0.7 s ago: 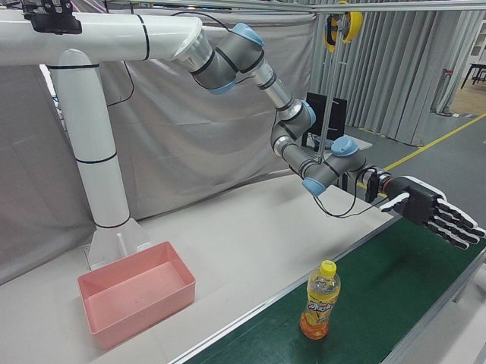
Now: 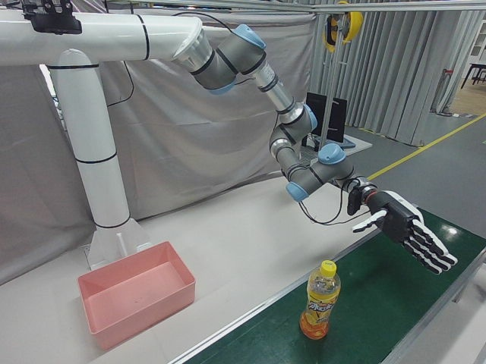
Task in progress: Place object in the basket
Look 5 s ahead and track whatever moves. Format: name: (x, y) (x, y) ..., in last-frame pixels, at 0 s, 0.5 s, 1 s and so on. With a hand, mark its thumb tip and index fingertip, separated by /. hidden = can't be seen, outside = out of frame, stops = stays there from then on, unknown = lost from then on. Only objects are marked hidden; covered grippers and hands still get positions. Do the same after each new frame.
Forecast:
iced tea bottle with yellow cap: (320, 302) (320, 302) (320, 302) (319, 302) (315, 298) (310, 292) (248, 273) (190, 264) (139, 262) (126, 272) (116, 283)
five-fingered robot hand: (353, 230)/(456, 262) (331, 250)/(432, 286) (309, 269)/(408, 311) (287, 280)/(389, 334) (281, 287)/(354, 330) (288, 291)/(309, 306) (229, 273)/(240, 285) (175, 259)/(179, 277) (129, 249)/(124, 276) (126, 246)/(122, 286) (127, 243)/(125, 296)

